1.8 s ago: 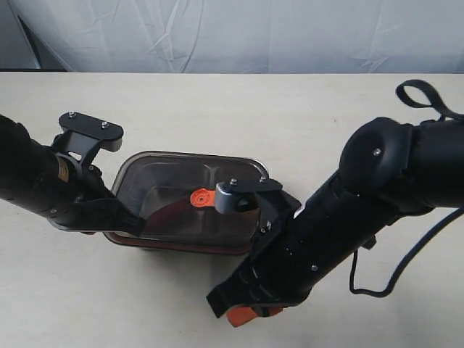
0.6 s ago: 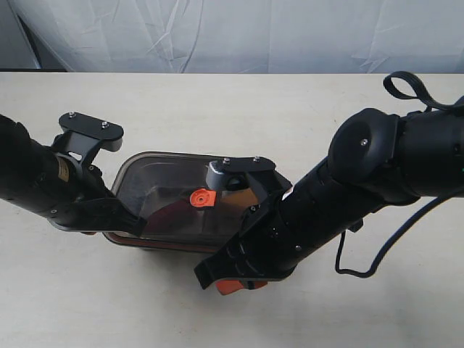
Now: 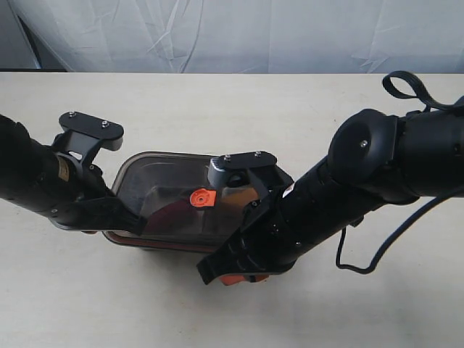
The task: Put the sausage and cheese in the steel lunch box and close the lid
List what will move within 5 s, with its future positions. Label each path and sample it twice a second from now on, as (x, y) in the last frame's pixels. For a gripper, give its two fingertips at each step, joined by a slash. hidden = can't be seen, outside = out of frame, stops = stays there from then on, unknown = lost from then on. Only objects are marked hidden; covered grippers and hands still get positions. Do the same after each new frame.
dark translucent lid with orange valve: (188, 202) (188, 201) (188, 199) (188, 195) (188, 193) stops
robot's left gripper: (118, 223)/(118, 223) (120, 220)/(120, 220) (118, 201)/(118, 201) (87, 214)/(88, 214) (99, 216)/(100, 216) (106, 220)/(107, 221) (108, 219)/(108, 219) (108, 219)/(108, 219) (110, 195)/(110, 196) (100, 202)/(101, 203) (107, 207)/(108, 207)
robot's right gripper: (222, 276)/(223, 276) (223, 266)/(223, 266) (227, 250)/(228, 250) (232, 241)/(233, 241) (233, 238)/(233, 237) (234, 237)/(234, 237) (236, 232)/(237, 232) (260, 229)/(260, 229) (268, 223)/(268, 223) (299, 197)/(299, 197) (301, 199)/(301, 199)

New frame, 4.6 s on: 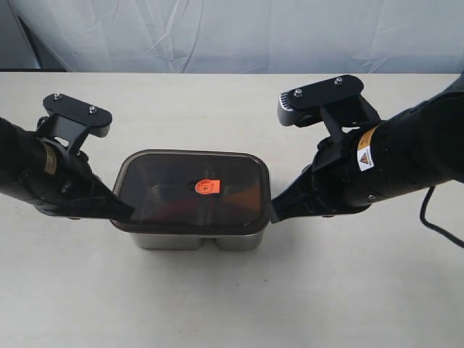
robot's left gripper: (101, 206)/(101, 206) (108, 206)/(108, 207) (107, 205)/(107, 205) (110, 211)/(110, 211) (110, 189)/(110, 189) (129, 184)/(129, 184) (133, 195)/(134, 196) (137, 193)/(138, 193) (140, 200)/(140, 200) (140, 201)/(141, 201) (140, 193)/(141, 193)
robot's right gripper: (300, 199)/(301, 199) (301, 199)/(301, 199) (302, 200)/(302, 200) (302, 201)/(303, 201) (306, 191)/(306, 191) (271, 171)/(271, 171) (241, 163)/(242, 163) (246, 187)/(246, 187) (246, 188)/(246, 188) (243, 192)/(244, 192) (246, 175)/(246, 175)

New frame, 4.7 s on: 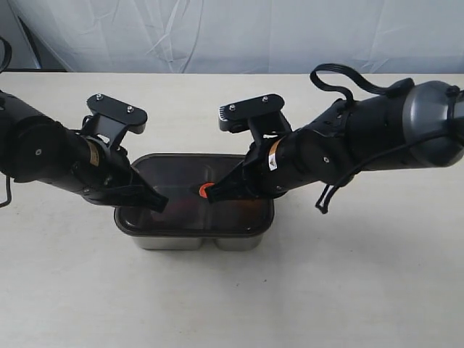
robot's left gripper: (141, 200)/(141, 201) (134, 159)/(135, 159) (100, 129)/(101, 129) (42, 138)/(43, 139) (28, 146)/(28, 146) (30, 161)/(30, 161) stops
robot's right gripper: (243, 190)/(243, 190) (252, 152)/(252, 152) (288, 145)/(288, 145) (310, 176)/(311, 176) (306, 175)/(307, 175) (305, 172)/(306, 172) (351, 125)/(352, 124) outside outside outside outside

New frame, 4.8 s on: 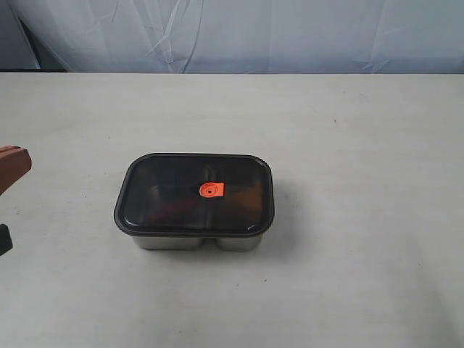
robot's left gripper: (30, 162)/(30, 162) (30, 162)/(30, 162) (30, 162)/(30, 162) outside outside outside outside outside outside outside outside

